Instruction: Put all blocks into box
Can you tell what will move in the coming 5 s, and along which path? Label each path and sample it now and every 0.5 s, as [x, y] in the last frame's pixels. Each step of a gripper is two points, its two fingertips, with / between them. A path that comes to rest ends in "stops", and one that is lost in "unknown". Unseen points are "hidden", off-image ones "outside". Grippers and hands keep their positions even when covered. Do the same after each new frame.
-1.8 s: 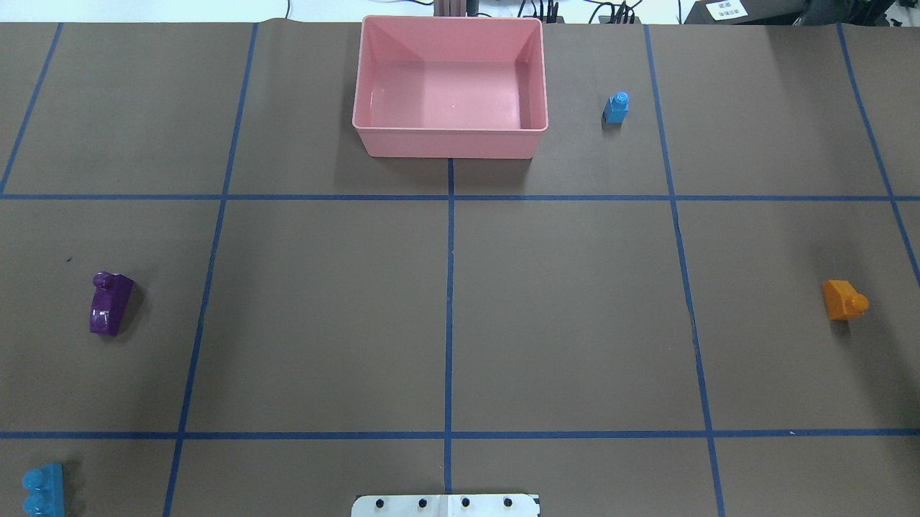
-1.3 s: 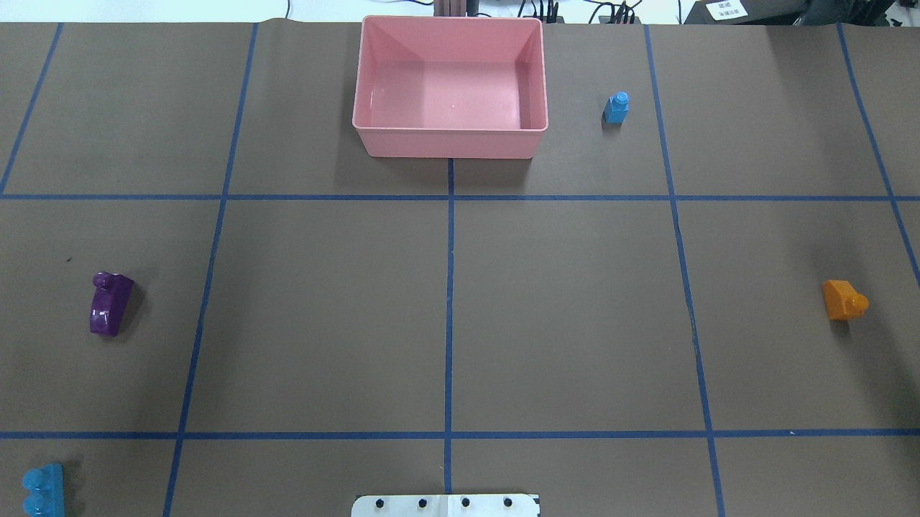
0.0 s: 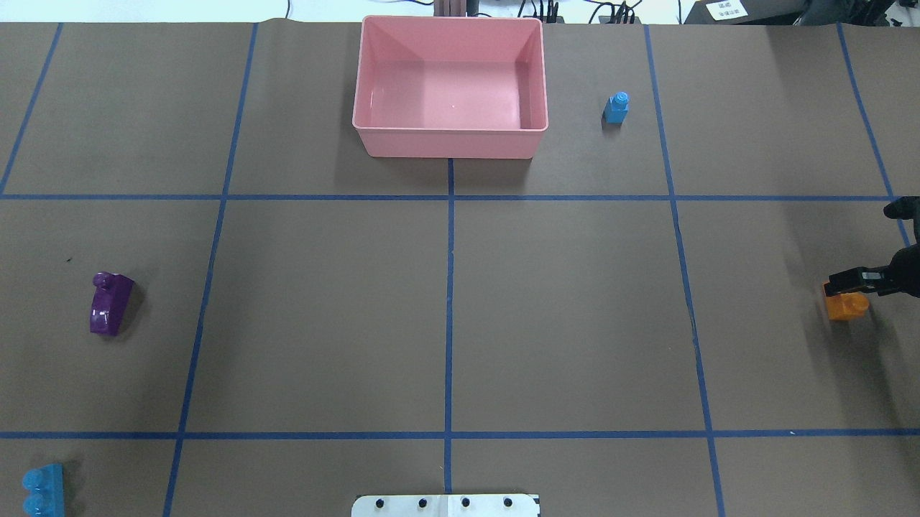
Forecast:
orange block: [845, 300] [845, 300] [794, 239] [736, 170] [663, 102] [545, 51] [497, 60] [484, 96] stops
robot's left gripper: outside outside outside outside outside outside outside outside outside [2, 223]/[48, 231] [71, 266]/[119, 277]
robot's right gripper: [826, 290]/[876, 289] [826, 301]/[850, 300] [808, 279]/[826, 278] [731, 178]/[750, 178] [623, 82]/[643, 86] [515, 39]/[535, 43] [479, 69]/[503, 72] [471, 63]/[520, 69] [504, 19]/[557, 25] [610, 12]/[669, 14] [692, 31]/[751, 28]

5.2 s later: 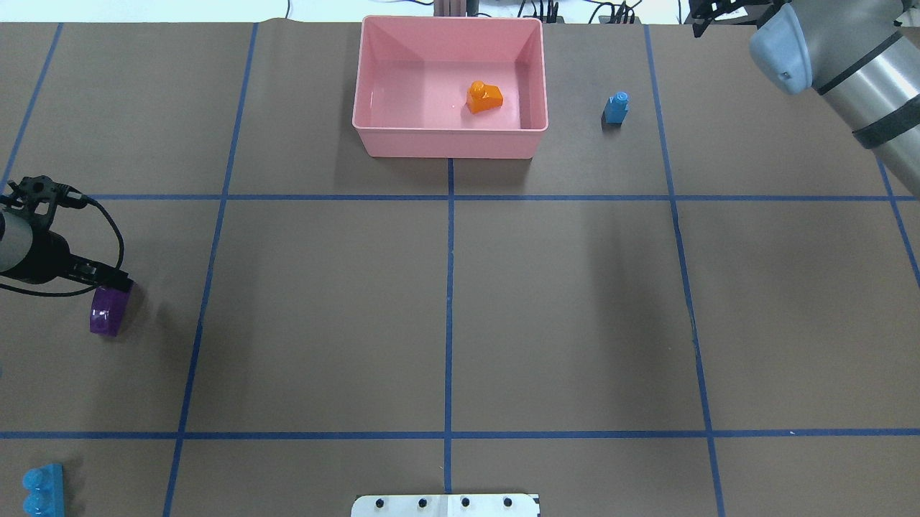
purple block: [111, 303] [102, 300] [114, 285] [224, 170] [337, 65] [385, 68] [419, 96] [427, 101] stops
small blue block: [617, 108] [617, 108] [617, 108] [617, 108] [617, 108] [617, 108] [617, 108] [617, 108] [617, 108] [617, 84] hidden
robot's left gripper: [82, 273]/[129, 284] [100, 278]/[120, 283] [126, 247]/[144, 252] [219, 146]/[239, 150] [338, 57]/[358, 59] [380, 31]/[399, 31] [386, 38]/[434, 35] [392, 46]/[445, 43] [398, 51]/[451, 49] stops
robot's right gripper: [697, 33]/[756, 30] [703, 42]/[762, 39] [690, 65]/[747, 60] [676, 82]/[729, 76] [671, 82]/[723, 77] [660, 76]/[712, 71] [651, 78]/[701, 72] [610, 85]/[658, 83] [603, 108]/[636, 107] [609, 98]/[626, 98] [585, 12]/[604, 16]

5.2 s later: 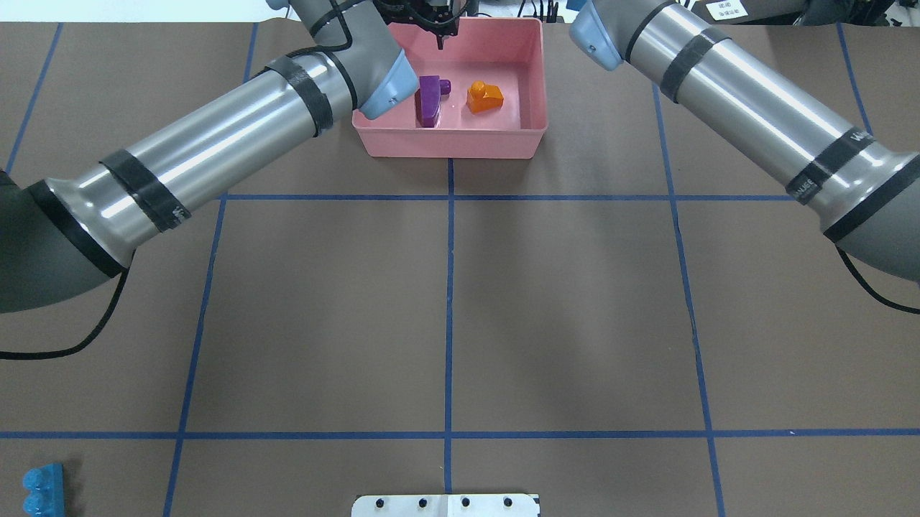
long blue block: [43, 494] [43, 494] [43, 494] [43, 494] [43, 494] [43, 494] [43, 494] [43, 494] [47, 494] [55, 489] [71, 472]
robot's left gripper: [383, 37]/[436, 43] [285, 7]/[334, 16] [224, 26]/[270, 34] [168, 78]/[213, 87] [82, 198]/[135, 201] [47, 352]/[109, 349] outside/[35, 460] outside outside outside [83, 467]/[105, 463]
robot's right gripper: outside/[589, 0] [514, 13]/[533, 18] [485, 36]/[521, 45] outside/[565, 8] outside [646, 8]/[707, 12] [709, 38]/[773, 41] [725, 49]/[790, 52] [725, 48]/[790, 50] [725, 48]/[790, 51] [735, 63]/[799, 64]

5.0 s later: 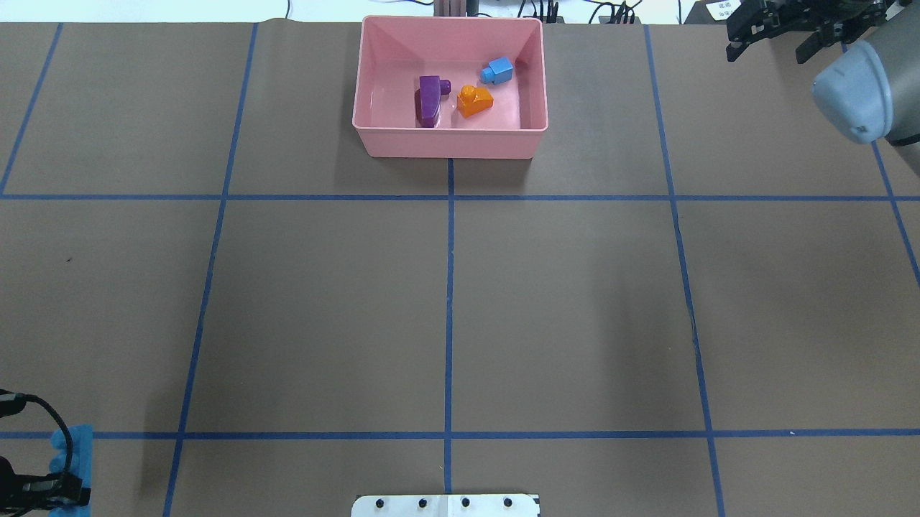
long blue block: [72, 471] [188, 275] [269, 171] [379, 64] [383, 77] stops
robot's left gripper: [89, 457]/[110, 454] [196, 290]/[215, 285] [312, 148]/[334, 143] [381, 67]/[402, 64] [360, 57]/[392, 56] [351, 48]/[405, 50] [295, 39]/[349, 55] [170, 46]/[219, 72] [45, 59]/[88, 88] [7, 85]/[50, 116] outside/[41, 127]
robot's right gripper: [736, 65]/[800, 65] [746, 81]/[809, 78] [753, 89]/[815, 85] [756, 91]/[818, 88] [759, 96]/[820, 92] [764, 101]/[823, 97] [828, 148]/[890, 142] outside outside outside outside

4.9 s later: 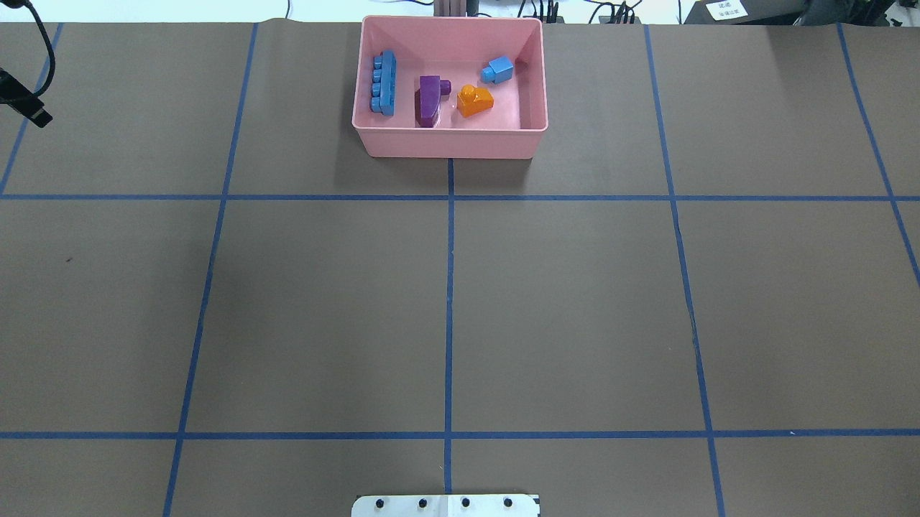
green block: hidden hidden hidden hidden hidden hidden hidden hidden hidden [794, 109] [637, 61]
robot's left gripper: outside/[41, 126] outside/[41, 128] outside/[43, 129] [1, 98]/[44, 129] [1, 98]/[44, 129] [4, 99]/[47, 130] [9, 99]/[51, 129] [14, 95]/[59, 123] [21, 89]/[68, 116] [31, 91]/[79, 116] [43, 89]/[89, 113]
robot's right gripper: outside outside outside outside outside outside outside outside outside [782, 99]/[801, 103] [620, 49]/[639, 55]

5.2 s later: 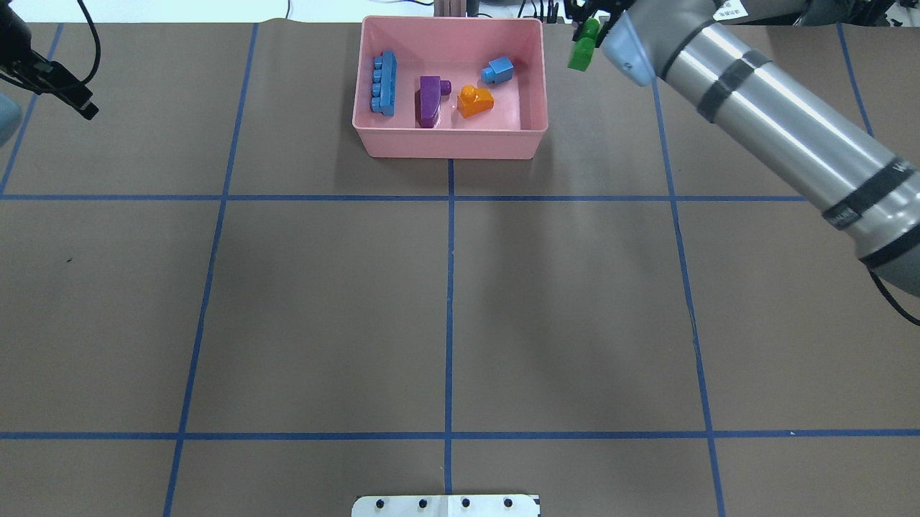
green block: [584, 45] [551, 64] [517, 93] [499, 108] stops
robot's left gripper: [45, 90]/[91, 114] [49, 91]/[95, 115] [36, 106]/[84, 126] outside/[21, 125] outside outside outside outside outside outside outside
robot's right gripper: [578, 38]/[597, 44] [507, 51]/[526, 55] [492, 49]/[539, 61] [539, 33]/[589, 43] [648, 30]/[701, 34] [802, 72]/[858, 68] outside outside outside outside outside

